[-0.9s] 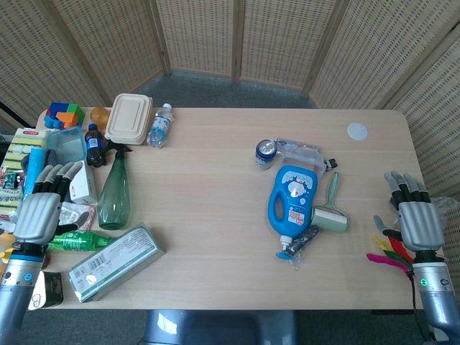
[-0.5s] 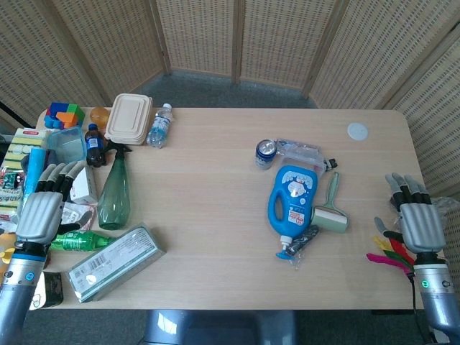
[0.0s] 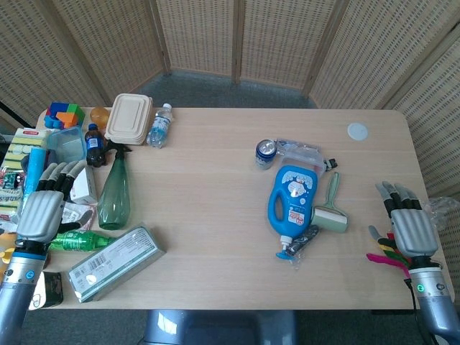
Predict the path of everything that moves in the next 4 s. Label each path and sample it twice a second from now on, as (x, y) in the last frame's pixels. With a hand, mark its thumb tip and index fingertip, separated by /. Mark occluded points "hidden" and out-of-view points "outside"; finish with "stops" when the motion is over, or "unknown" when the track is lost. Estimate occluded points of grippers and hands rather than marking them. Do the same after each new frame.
green lint roller: (331, 208) (331, 208) (331, 208) (331, 208) (331, 208) (330, 206) (334, 199) (344, 184) (355, 166)
left robot hand: (91, 211)/(86, 161) (90, 213)/(85, 163) (91, 215)/(86, 164) (91, 216)/(85, 165) (86, 218)/(79, 167) (85, 218)/(77, 167) (85, 218)/(77, 167) (87, 217)/(80, 166) (88, 216)/(81, 165)
right robot hand: (370, 226)/(377, 183) (352, 231)/(355, 188) (338, 235)/(339, 194) (332, 236)/(332, 197) (327, 231)/(326, 193) (326, 227)/(331, 199) (332, 222)/(338, 195) (340, 209)/(348, 183) (350, 193)/(359, 165)

